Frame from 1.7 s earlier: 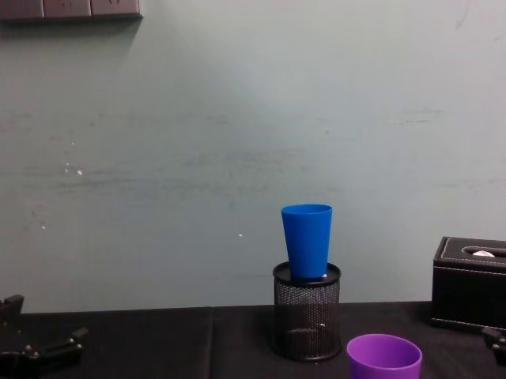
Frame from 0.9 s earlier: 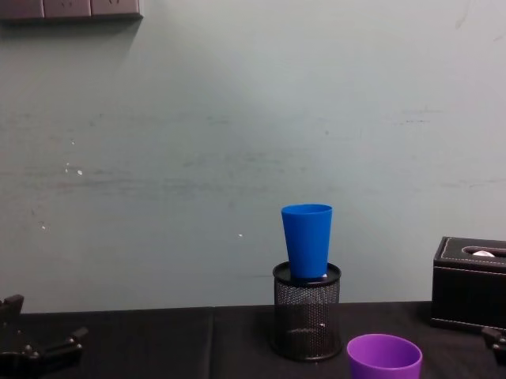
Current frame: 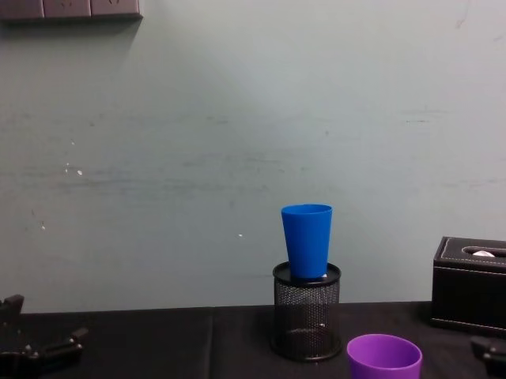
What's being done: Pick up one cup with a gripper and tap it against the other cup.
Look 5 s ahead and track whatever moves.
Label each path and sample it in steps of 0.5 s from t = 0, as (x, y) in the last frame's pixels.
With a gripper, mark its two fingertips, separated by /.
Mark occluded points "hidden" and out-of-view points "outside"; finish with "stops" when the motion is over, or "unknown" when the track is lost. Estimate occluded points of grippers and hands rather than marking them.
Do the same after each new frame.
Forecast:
purple plastic cup: (383, 377) (383, 377) (383, 377) (383, 377) (383, 377) (383, 377) (383, 377) (383, 377) (383, 377) (383, 377) (385, 354)
robot's right gripper: (476, 348)/outside outside outside/(461, 354) outside/(432, 363) outside/(416, 353) (351, 377)/(404, 345) outside/(400, 347) outside/(399, 351) (351, 377)/(392, 353) (353, 377)/(391, 353) (353, 358)/(392, 335)

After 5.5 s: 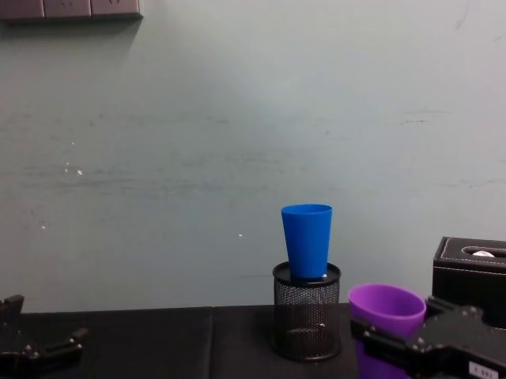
purple plastic cup: (386, 331) (378, 303) (370, 275) (360, 258) (350, 244) (342, 234) (338, 231) (336, 228) (342, 231) (347, 233) (356, 236)
robot's right gripper: (354, 325)/(394, 302) (349, 287)/(388, 269) (343, 261)/(381, 245) (328, 236)/(365, 222) (321, 225)/(356, 211) (317, 222)/(352, 208) (313, 218)/(347, 204) (312, 217)/(346, 203) (313, 216)/(347, 202) (321, 220)/(355, 206) (334, 225)/(368, 210)

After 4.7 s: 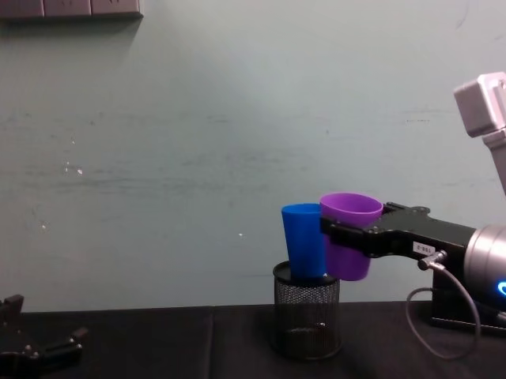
purple plastic cup: (349, 235) (360, 237) (359, 237) (358, 237) (358, 237) (358, 237) (358, 237) (358, 237) (369, 238) (385, 249) (400, 276)
robot's right gripper: (325, 223)/(359, 209) (334, 225)/(369, 210) (333, 226)/(368, 211) (333, 225)/(368, 210) (333, 225)/(368, 210) (333, 225)/(368, 210) (333, 225)/(368, 210) (333, 225)/(368, 210) (340, 227)/(375, 212) (358, 233)/(394, 222) (371, 260)/(407, 246)

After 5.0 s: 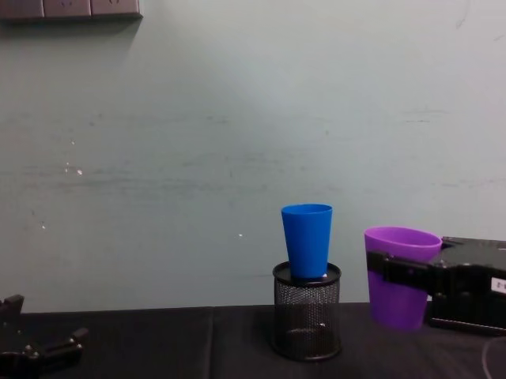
purple plastic cup: (400, 276) (401, 315) (399, 322) (398, 325) (396, 335) (393, 353) (388, 370) (386, 377) stops
robot's right gripper: (371, 260)/(407, 246) (370, 298)/(406, 282) (367, 310)/(404, 293) (368, 309)/(404, 292) (367, 321)/(403, 303) (363, 342)/(398, 322) (357, 367)/(392, 344) (357, 377)/(392, 355) (358, 377)/(392, 354) outside/(399, 350) (352, 374)/(399, 342)

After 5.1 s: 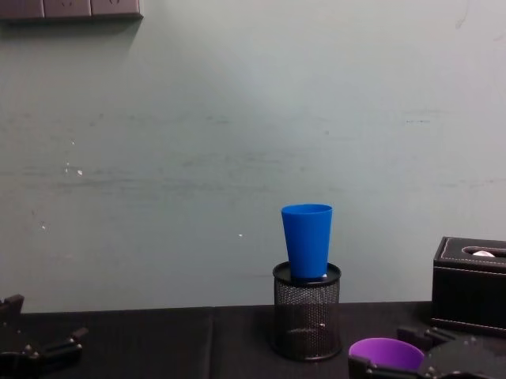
robot's right gripper: (351, 368)/(398, 337) (352, 330)/(400, 304) (372, 313)/(424, 292) (416, 309)/(472, 293) (435, 316)/(492, 303) (437, 330)/(494, 316) stops

